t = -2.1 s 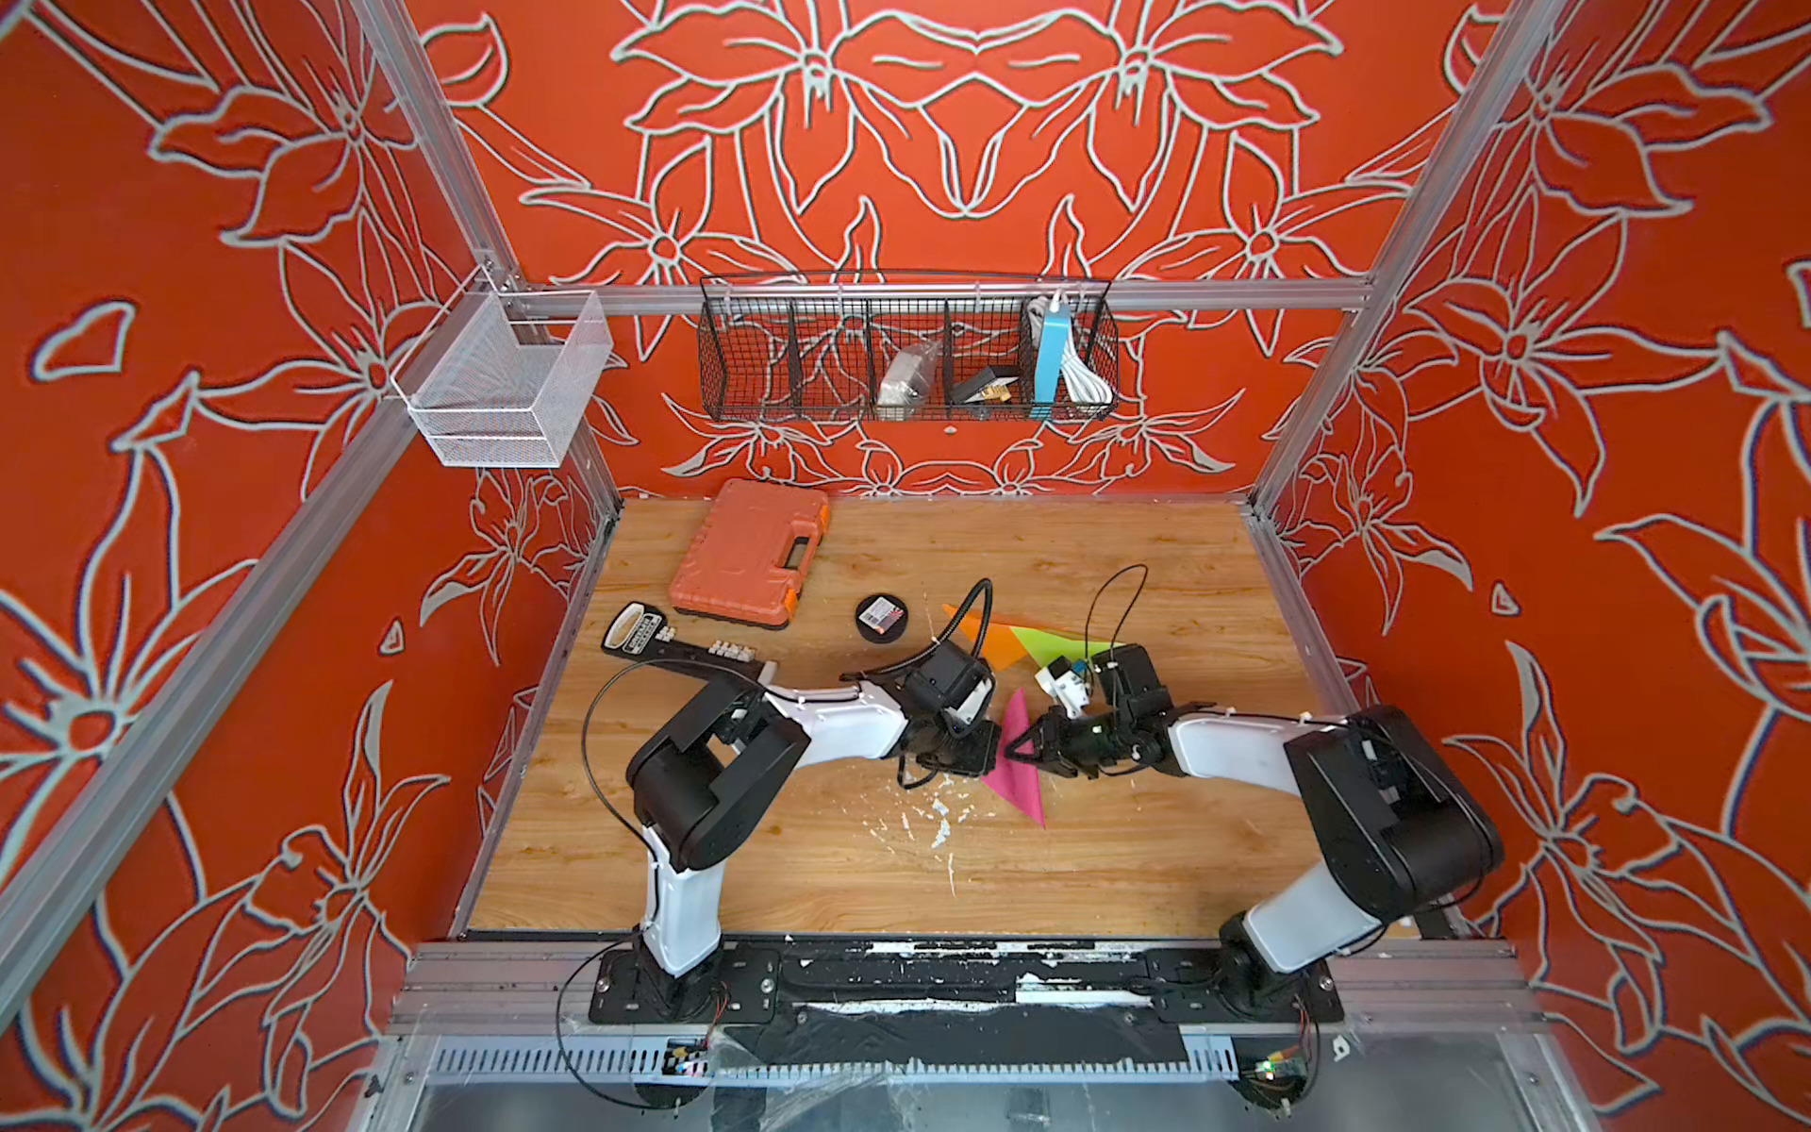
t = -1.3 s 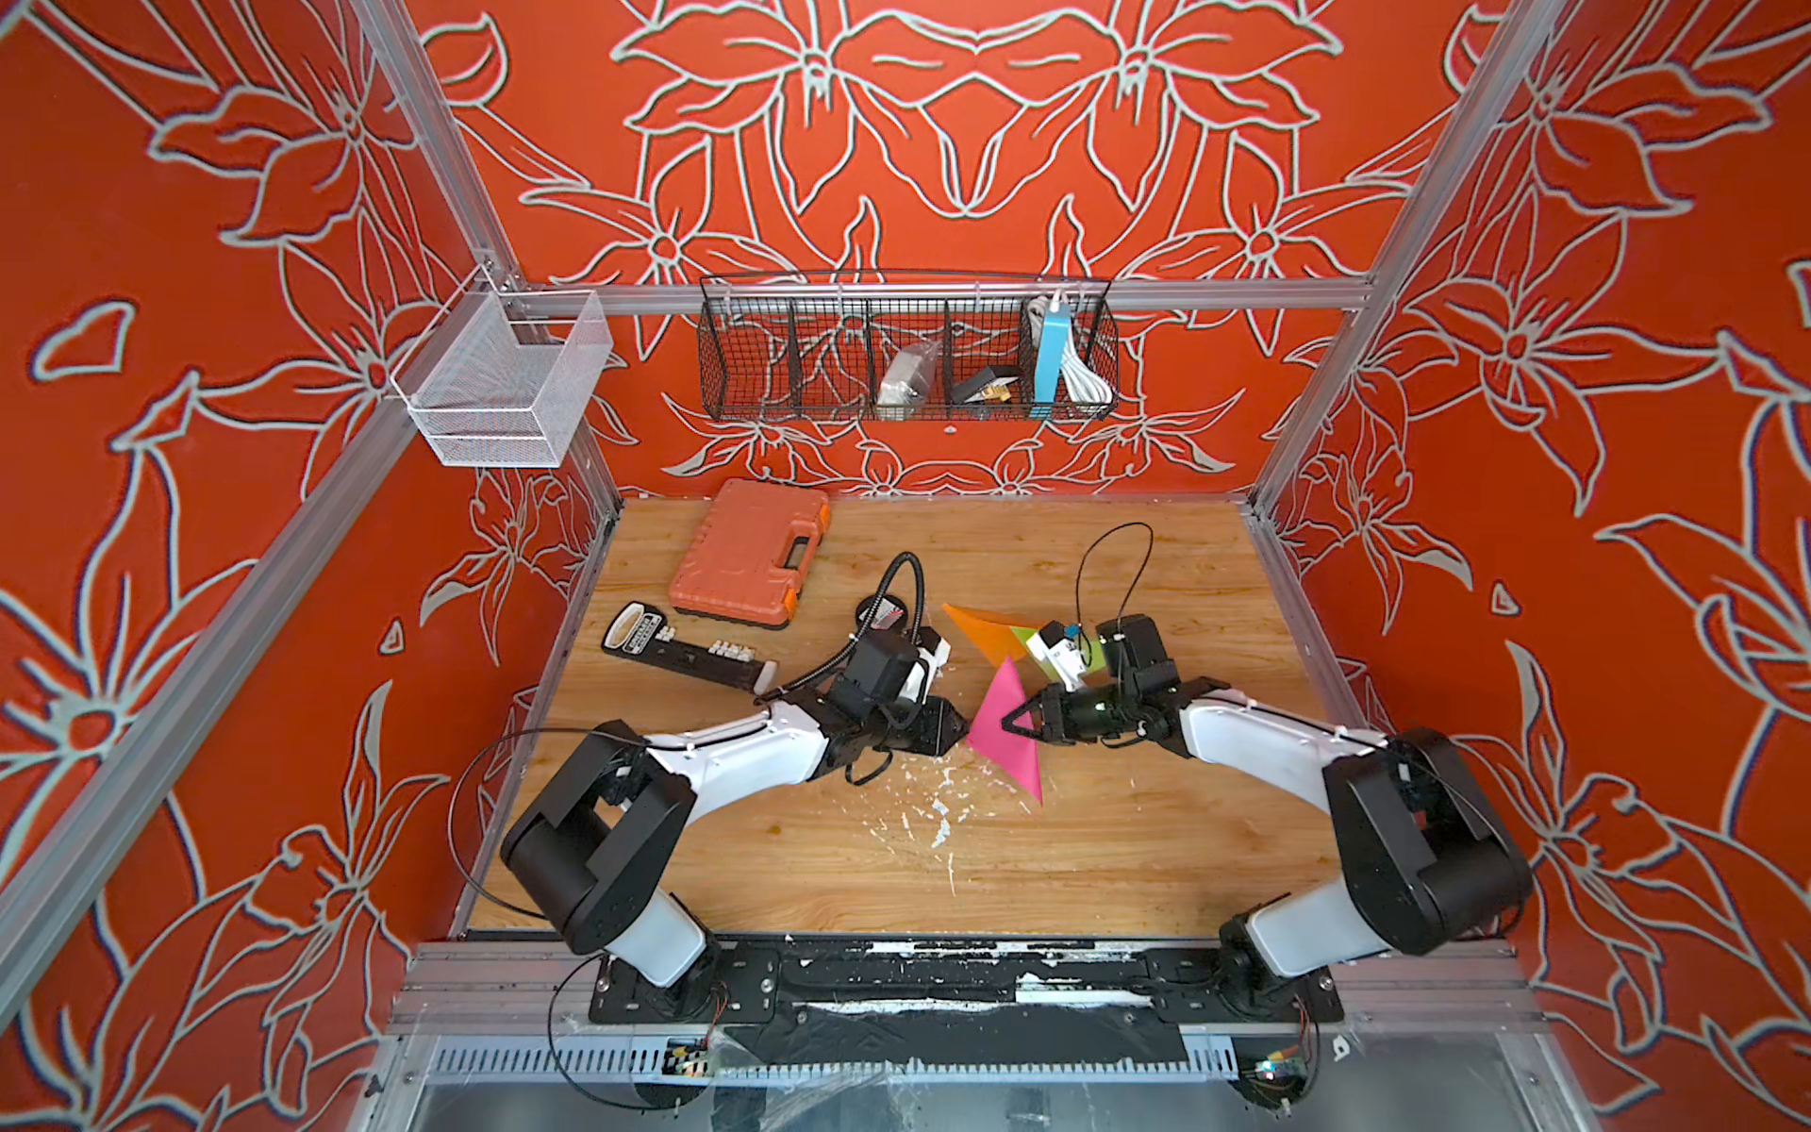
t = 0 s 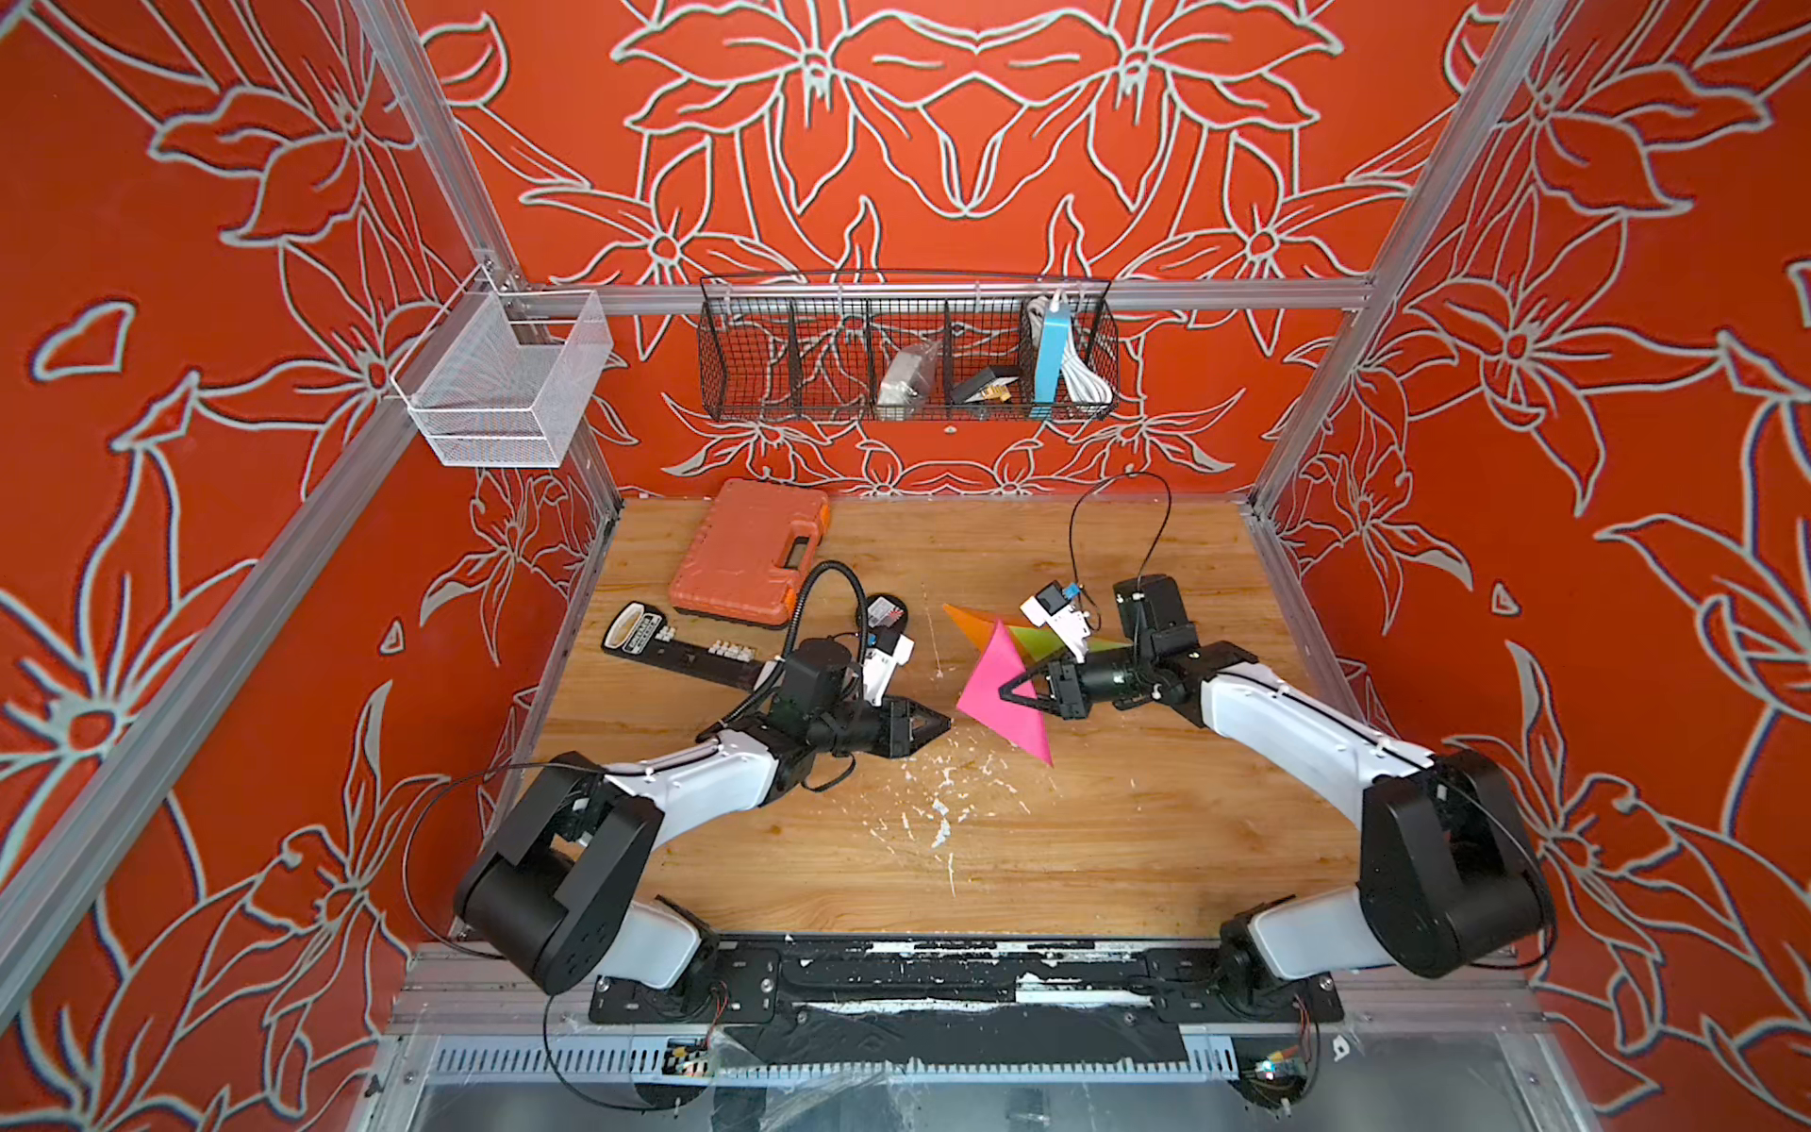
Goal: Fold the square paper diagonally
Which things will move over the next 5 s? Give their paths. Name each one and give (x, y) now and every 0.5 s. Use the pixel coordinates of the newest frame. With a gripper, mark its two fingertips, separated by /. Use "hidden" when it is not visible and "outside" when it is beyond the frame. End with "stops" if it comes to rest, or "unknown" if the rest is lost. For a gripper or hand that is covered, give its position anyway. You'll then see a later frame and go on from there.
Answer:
pink paper: (1002, 696) (1002, 698) (1000, 699) (999, 699) (997, 699) (996, 701) (994, 704) (994, 714) (996, 730) stops
robot's left gripper: (939, 724)/(949, 726) (952, 727)/(961, 728) (960, 719)/(965, 720) (963, 719)/(963, 719) (963, 717)/(963, 717) (963, 717)/(963, 717) (963, 717)/(963, 717) (948, 710)/(956, 712) (916, 696)/(926, 697) (960, 732)/(961, 731) (971, 744)/(971, 744)
robot's right gripper: (1001, 693)/(1003, 690) (1000, 693)/(1001, 691) (999, 697)/(1001, 695) (999, 697)/(1001, 694) (998, 698)/(999, 696) (996, 703)/(997, 701) (992, 705)/(992, 705) (992, 708)/(992, 708) (996, 727)/(996, 727) stops

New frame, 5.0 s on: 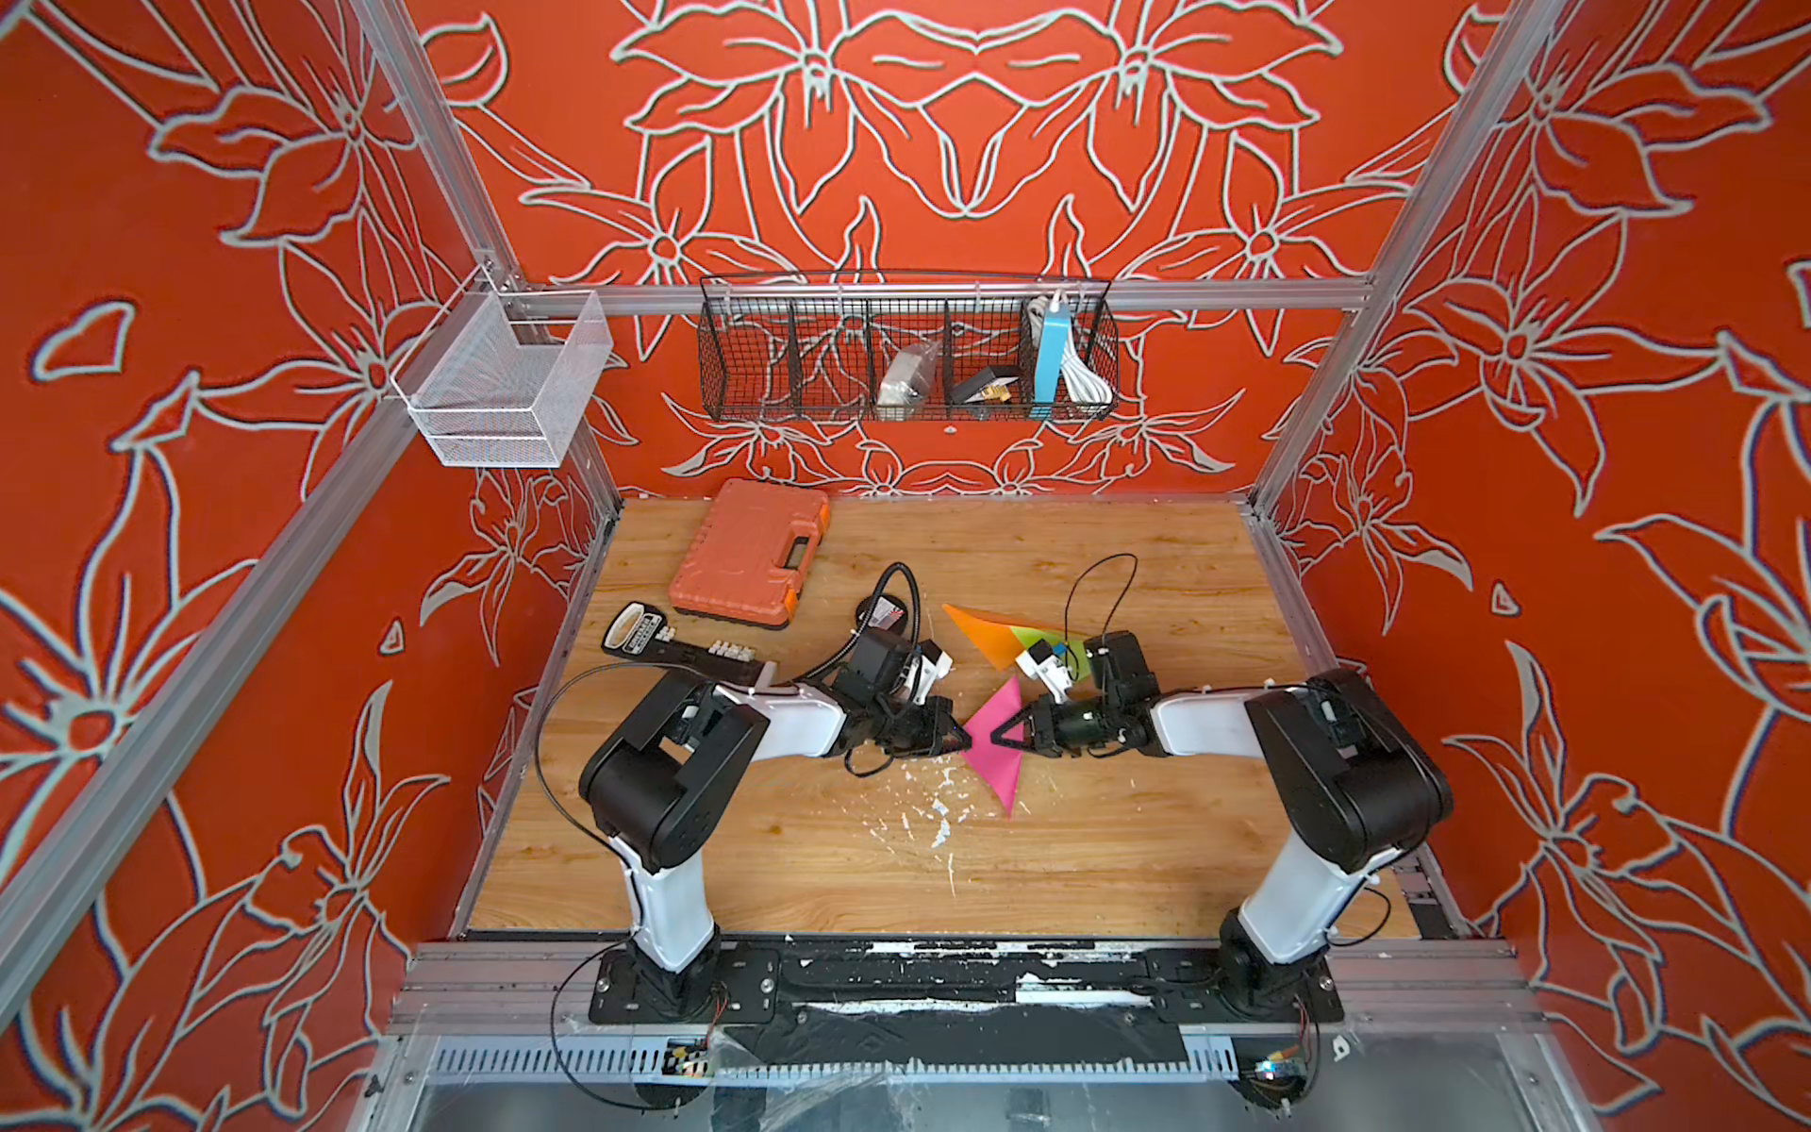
robot's right gripper: (992, 738)/(994, 739) (992, 745)/(998, 748) (990, 741)/(1000, 746) (994, 731)/(1010, 739) (1009, 748)/(1020, 754) (1009, 741)/(1013, 744) (1011, 743)/(1011, 743) (1014, 745)/(1014, 745) (1014, 746)/(1014, 746) (1015, 747)/(1015, 747) (1035, 733)/(1046, 737)

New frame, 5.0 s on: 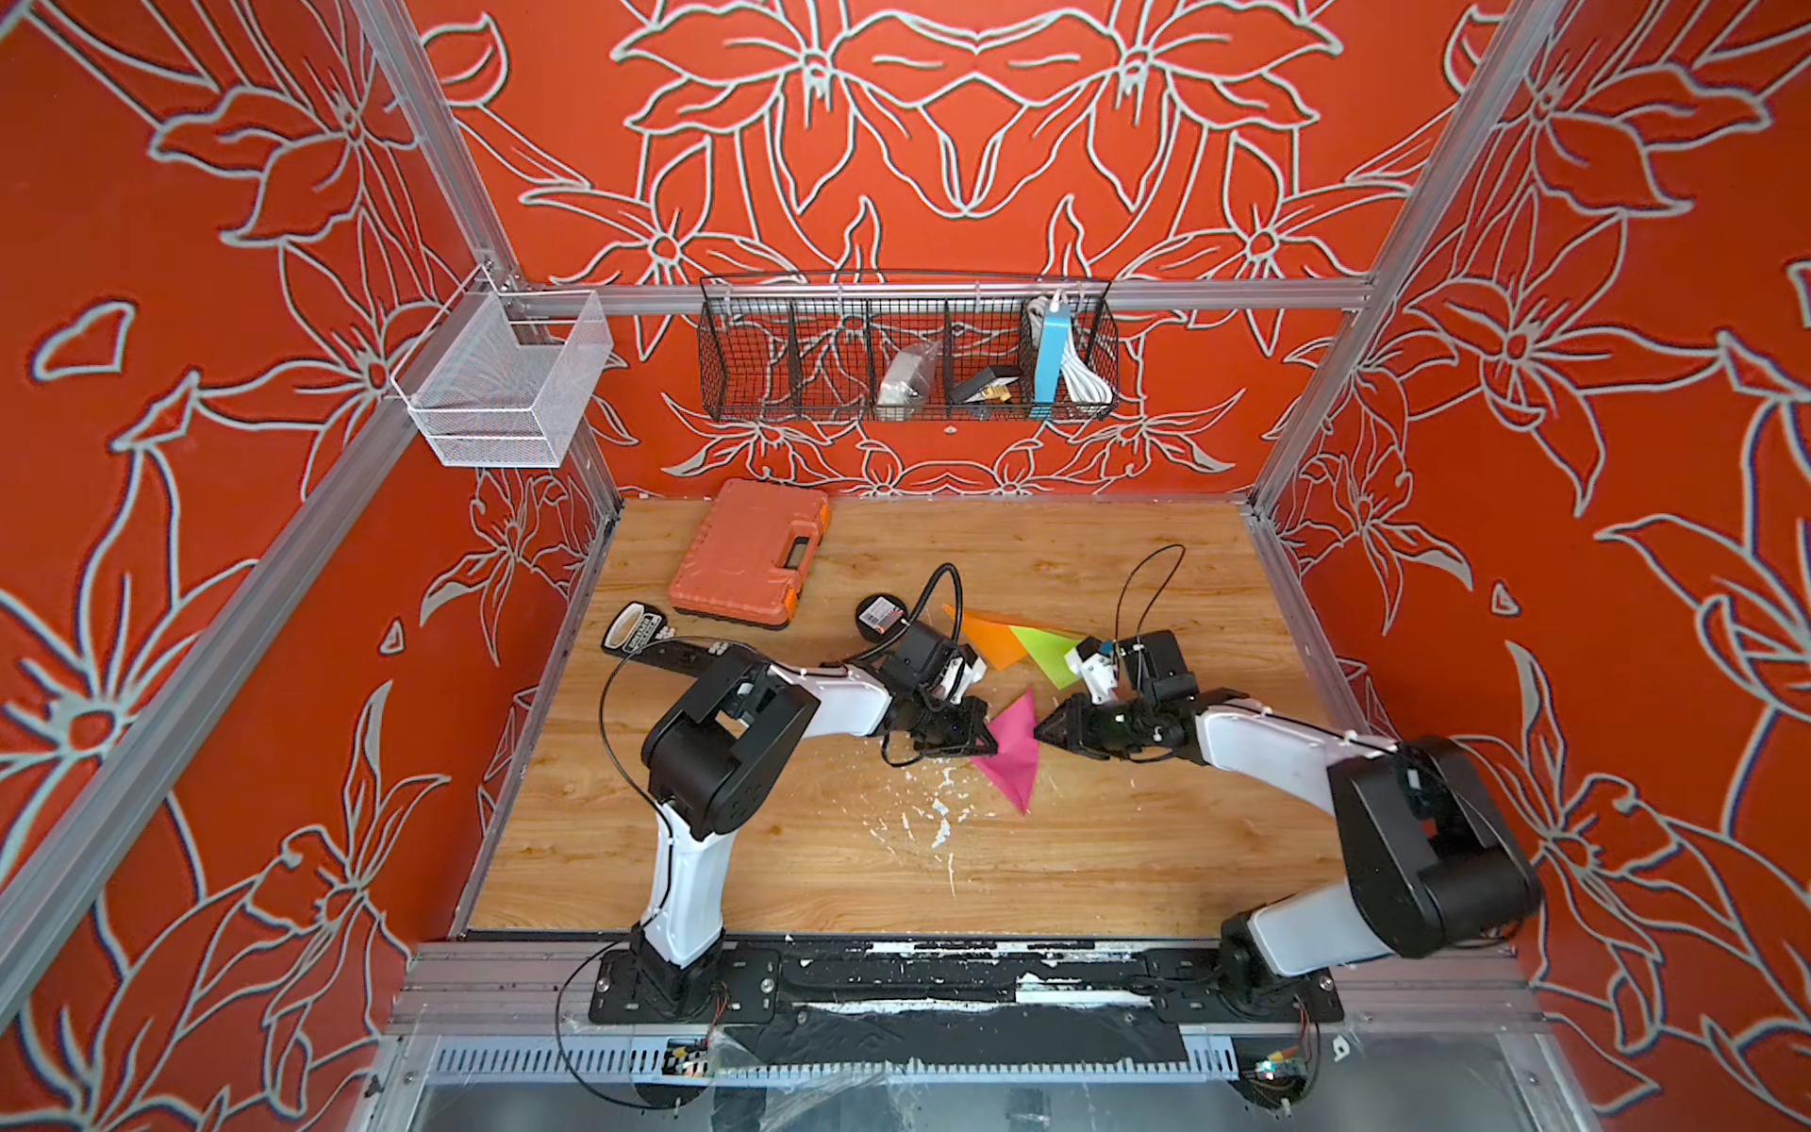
robot's right gripper: (1035, 733)/(1046, 737) (1026, 746)/(1026, 746) (1021, 744)/(1021, 744) (1028, 723)/(1029, 723) (1036, 703)/(1036, 703) (1036, 696)/(1036, 696) (1013, 739)/(1013, 739) (1023, 770)/(1024, 770) (1060, 788)/(1061, 788) (1021, 776)/(1021, 776) (1027, 783)/(1027, 783)

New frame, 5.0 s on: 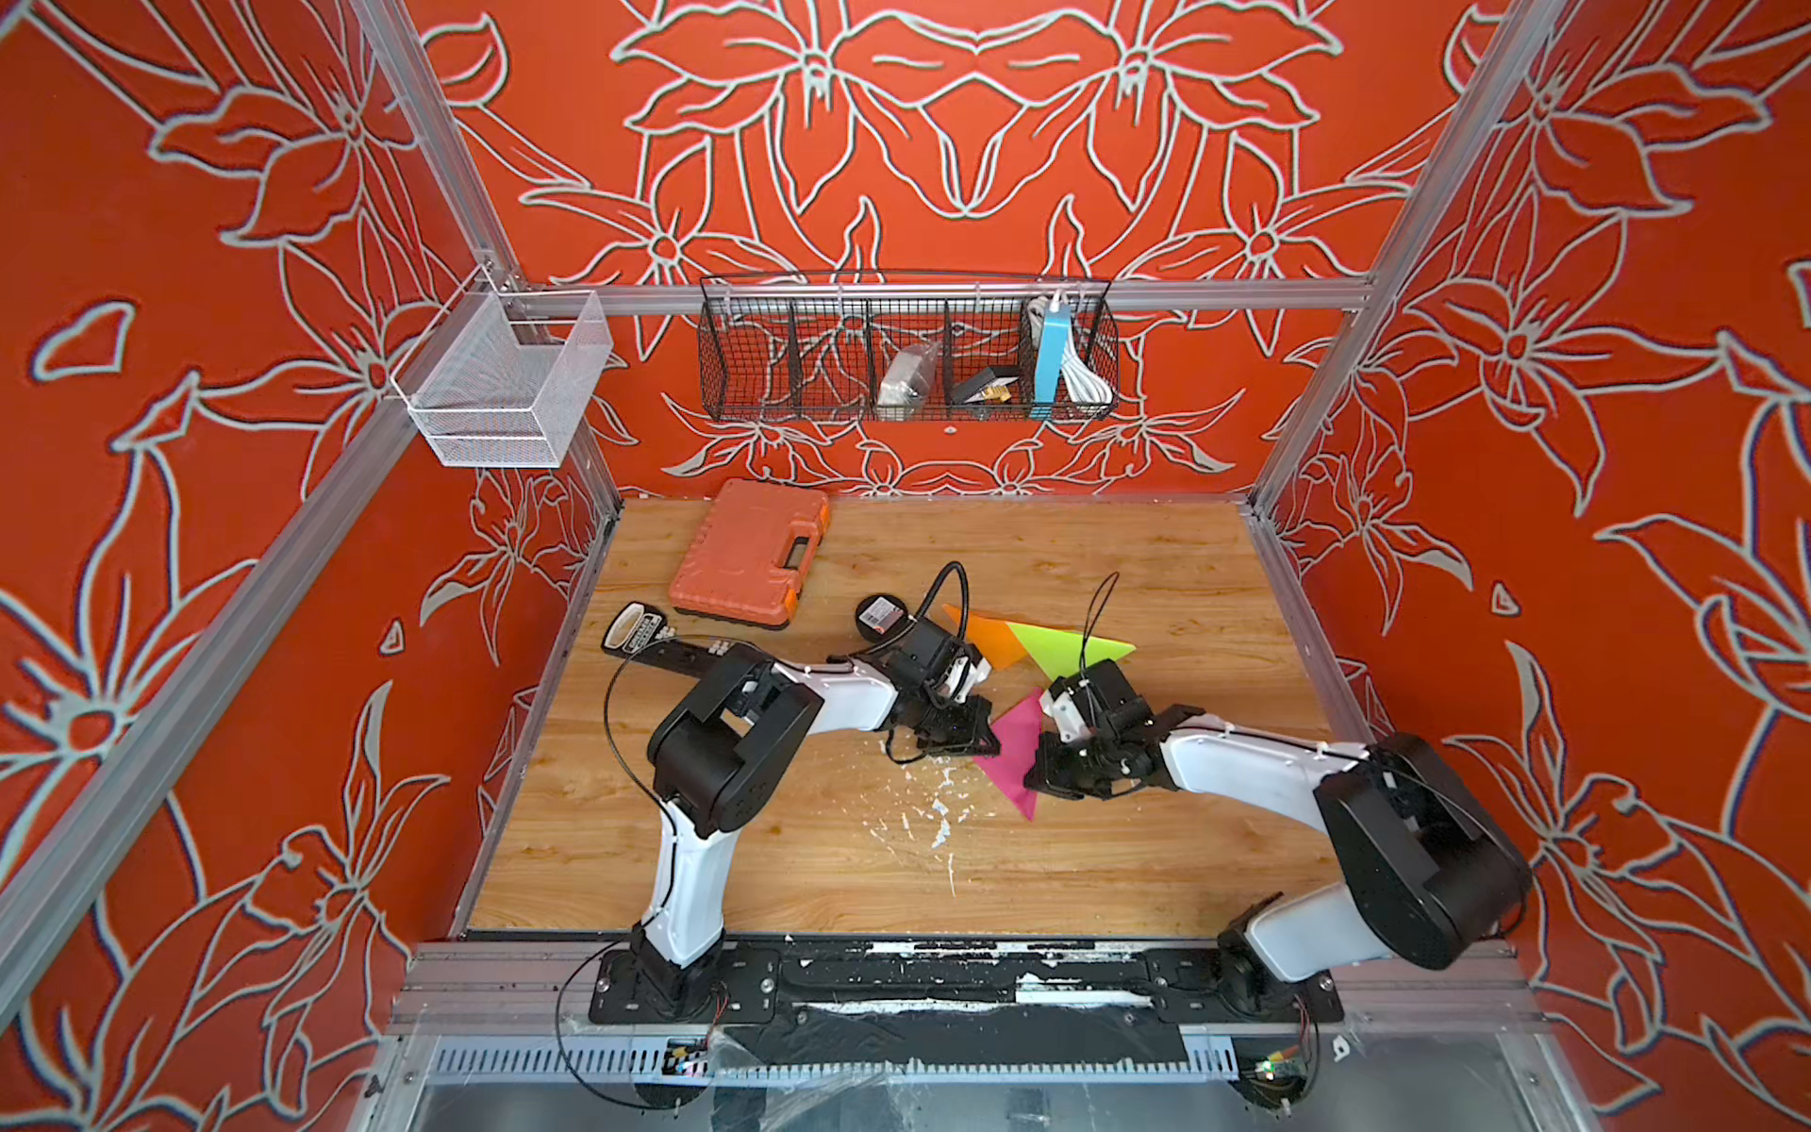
robot's right gripper: (1027, 783)/(1027, 783) (1032, 788)/(1032, 788) (1034, 781)/(1035, 782) (1021, 788)/(1021, 788) (1041, 809)/(1041, 809) (1030, 803)/(1031, 803) (1024, 808)/(1024, 808) (1044, 826)/(1044, 827) (1034, 805)/(1035, 805) (1004, 815)/(1004, 815) (1024, 844)/(1024, 844)

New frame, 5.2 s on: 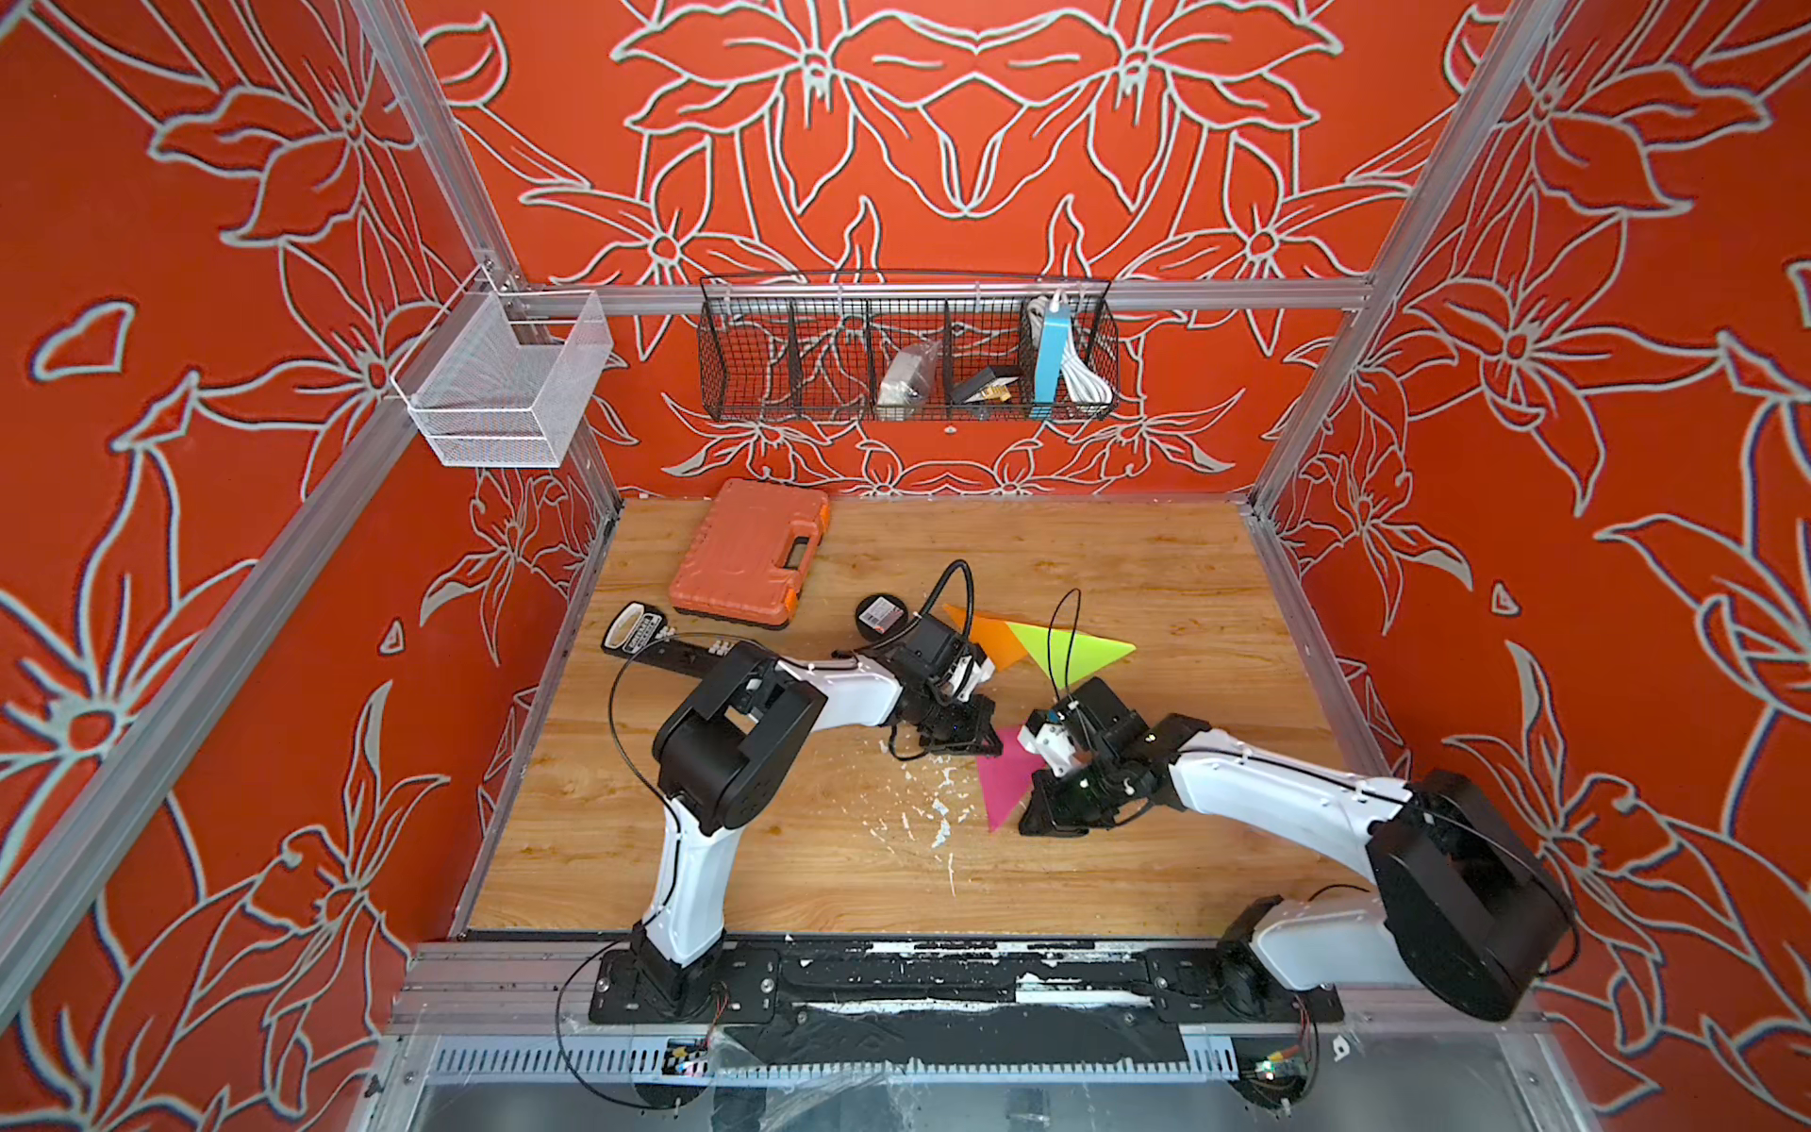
robot's left gripper: (1000, 751)/(1000, 751) (1000, 751)/(1000, 751) (996, 755)/(996, 755) (1003, 770)/(1003, 770) (1021, 786)/(1021, 786) (1008, 800)/(1008, 800) (1003, 794)/(1003, 794) (1003, 793)/(1003, 793) (1005, 788)/(1005, 788) (1000, 798)/(1000, 798) (1004, 804)/(1004, 804)
robot's right gripper: (1022, 829)/(1022, 829) (1031, 779)/(1032, 779) (1023, 770)/(1024, 770) (1023, 771)/(1023, 771) (1022, 779)/(1022, 780) (1022, 780)/(1022, 780) (1030, 798)/(1030, 798) stops

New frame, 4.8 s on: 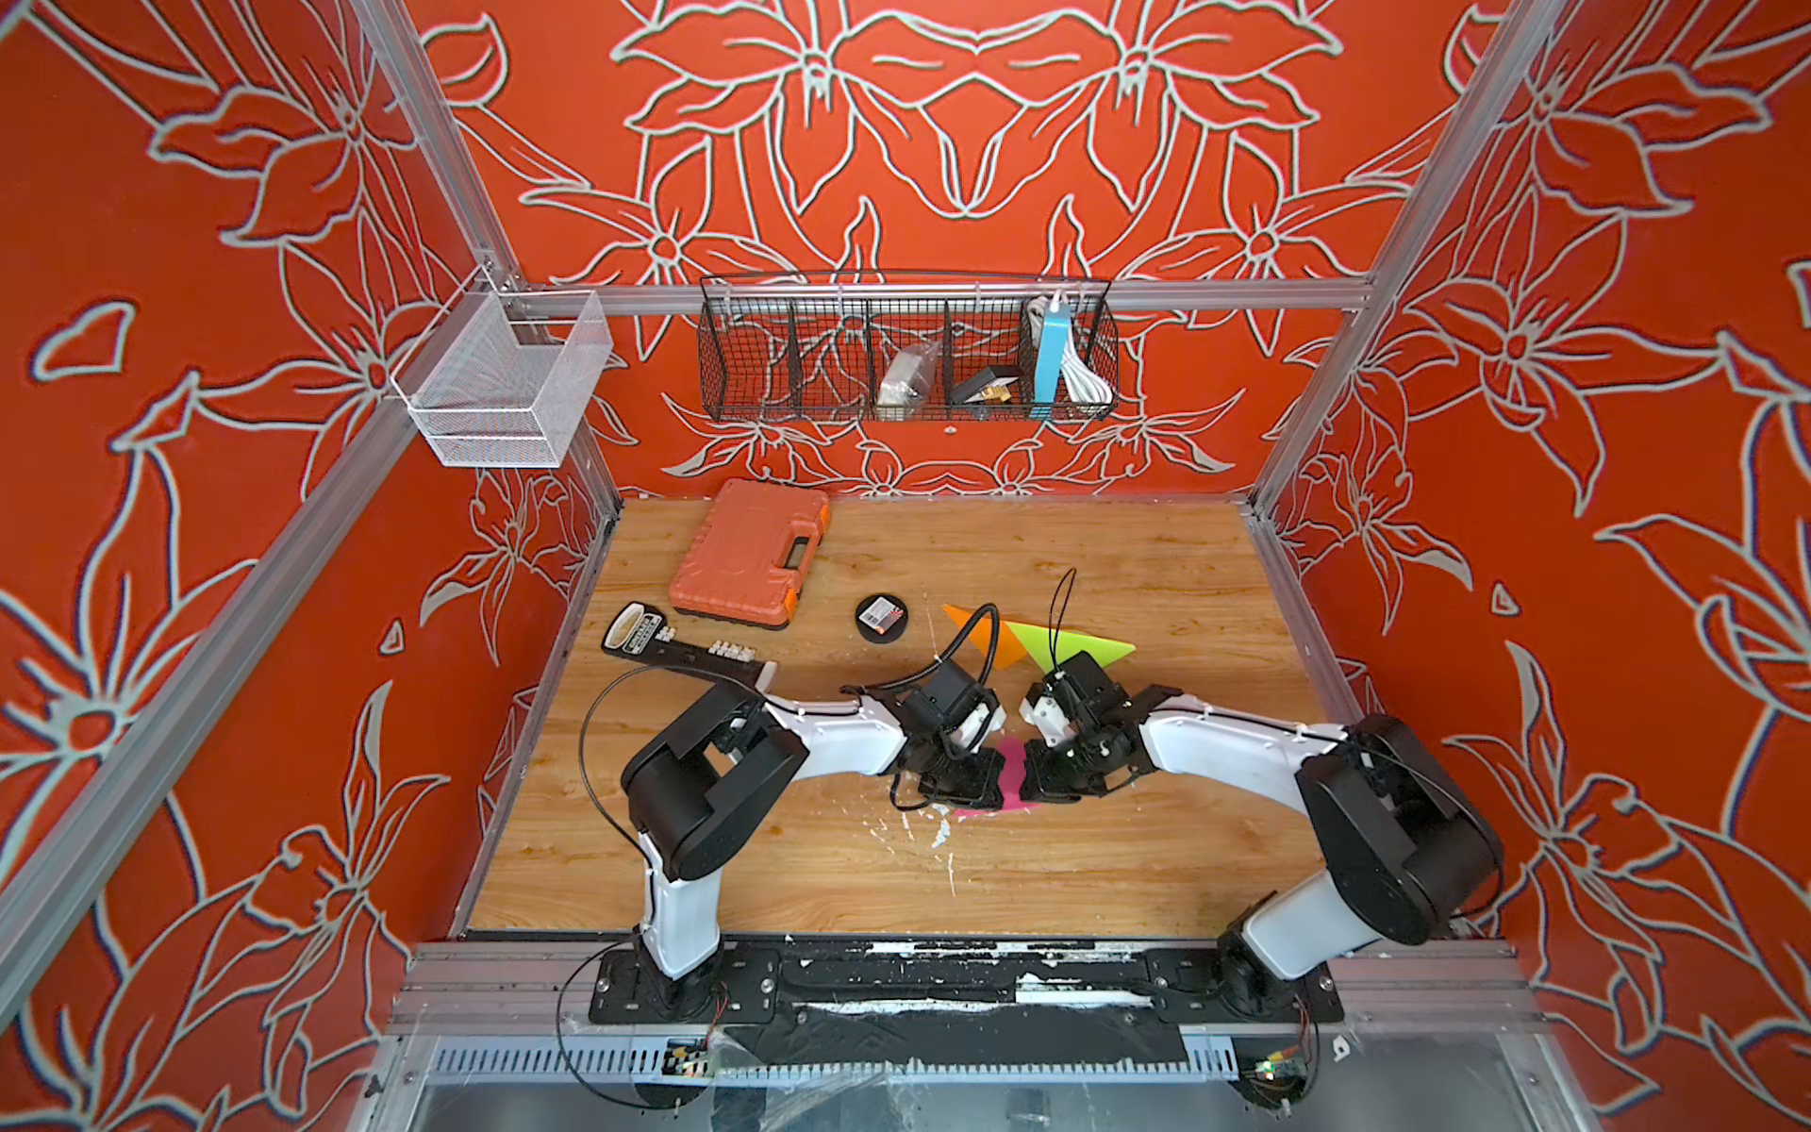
robot's right gripper: (1023, 796)/(1024, 796) (1018, 807)/(1018, 807) (1023, 805)/(1023, 805) (1040, 789)/(1040, 789) (1065, 786)/(1065, 786) (1077, 787)/(1078, 787) (1092, 778)/(1092, 778) (1114, 769)/(1114, 769) (1044, 783)/(1044, 783) stops

